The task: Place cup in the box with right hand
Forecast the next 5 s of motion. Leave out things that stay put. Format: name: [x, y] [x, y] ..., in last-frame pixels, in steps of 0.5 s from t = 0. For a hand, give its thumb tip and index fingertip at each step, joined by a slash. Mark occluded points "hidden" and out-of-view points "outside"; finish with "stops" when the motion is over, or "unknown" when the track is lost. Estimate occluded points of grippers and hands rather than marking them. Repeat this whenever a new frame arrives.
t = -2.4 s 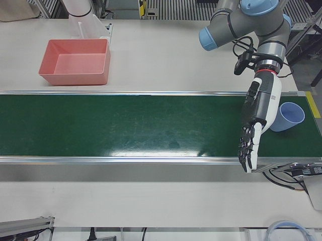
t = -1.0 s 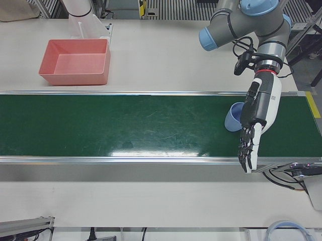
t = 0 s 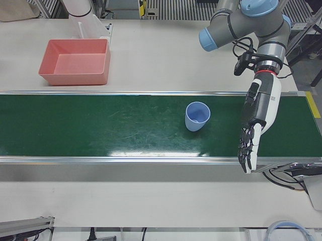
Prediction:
blue plastic cup: [197, 116] [187, 116] [164, 116] [142, 115] [121, 115] [102, 115] [82, 115] [63, 115] [48, 115] [28, 115] [8, 115]

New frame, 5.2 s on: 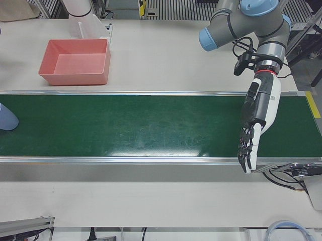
blue plastic cup: [2, 115] hidden hidden hidden hidden hidden hidden hidden [29, 39] [46, 47] [65, 54]
left robot hand: outside outside outside outside outside outside outside outside [41, 31]/[45, 52] [45, 21]/[54, 50] [49, 11]/[63, 48]

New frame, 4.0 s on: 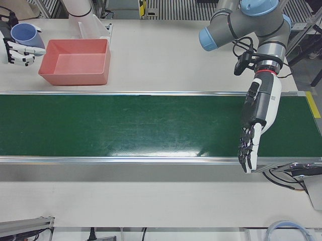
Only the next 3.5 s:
blue plastic cup: [29, 39] [47, 47] [65, 55] [78, 58] [84, 56] [90, 54] [93, 53] [93, 53]
left robot hand: [41, 31]/[45, 52] [45, 21]/[54, 50] [49, 11]/[63, 48] [51, 6]/[67, 47] outside outside outside outside

